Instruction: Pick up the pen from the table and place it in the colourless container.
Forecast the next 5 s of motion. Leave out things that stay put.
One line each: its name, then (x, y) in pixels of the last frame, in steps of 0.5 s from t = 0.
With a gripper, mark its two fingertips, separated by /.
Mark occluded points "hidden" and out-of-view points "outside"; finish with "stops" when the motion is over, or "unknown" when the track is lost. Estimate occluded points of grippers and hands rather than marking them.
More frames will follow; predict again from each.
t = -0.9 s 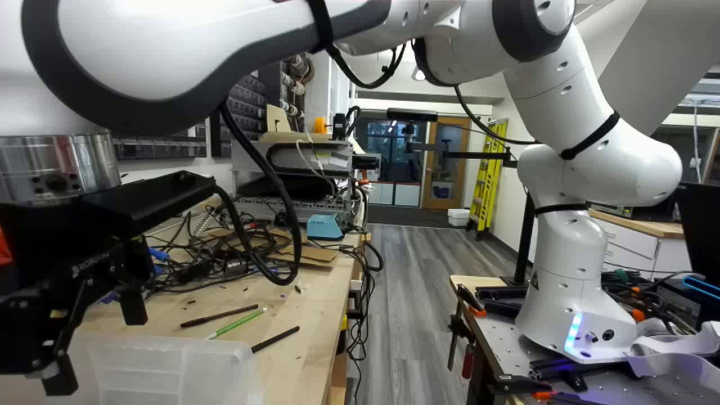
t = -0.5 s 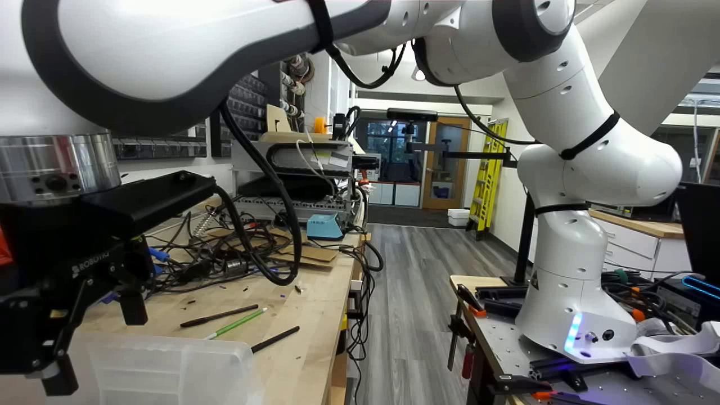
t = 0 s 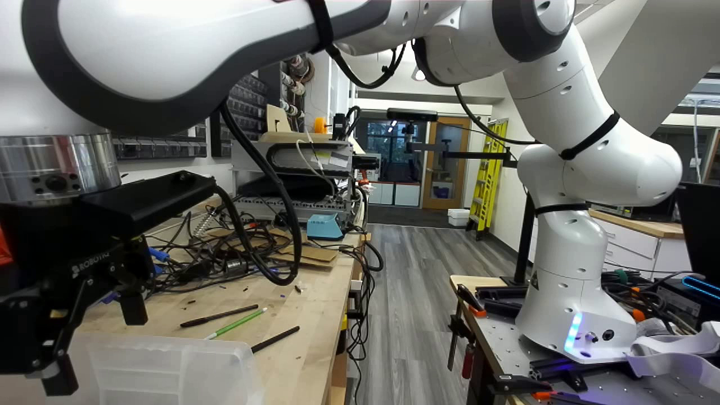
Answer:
gripper: (135, 325)/(68, 388) (135, 325)/(68, 388) (130, 318)/(63, 378) (140, 274)/(93, 319) (188, 258)/(173, 289) (225, 268)/(226, 296) (244, 290)/(256, 317) (255, 296)/(273, 318) (251, 306)/(273, 329) (250, 322)/(273, 345) (249, 332)/(273, 356)

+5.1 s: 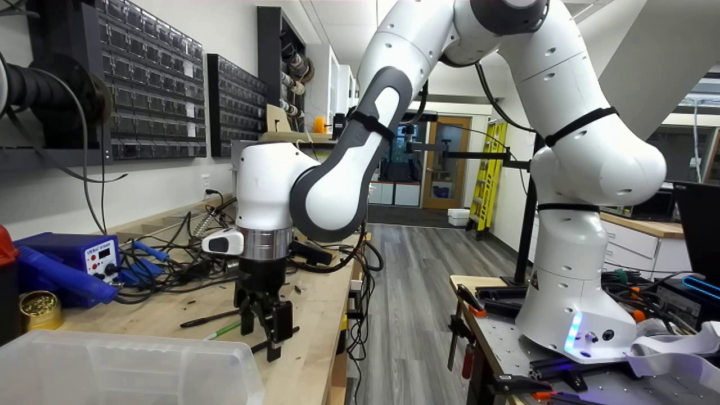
black pen: (272, 340) (272, 340) (271, 341) (268, 345) (253, 320) (225, 263) (180, 272) (134, 285) (88, 299) (87, 340) hidden
gripper: (249, 333)/(273, 356) (251, 342)/(270, 361) (252, 351)/(260, 358) (251, 352)/(253, 356) (237, 323)/(238, 327) (212, 263)/(210, 267) (164, 242)/(158, 245) (113, 270)/(105, 274) (65, 296)/(54, 302) (53, 334)/(40, 342) (78, 368)/(56, 387)

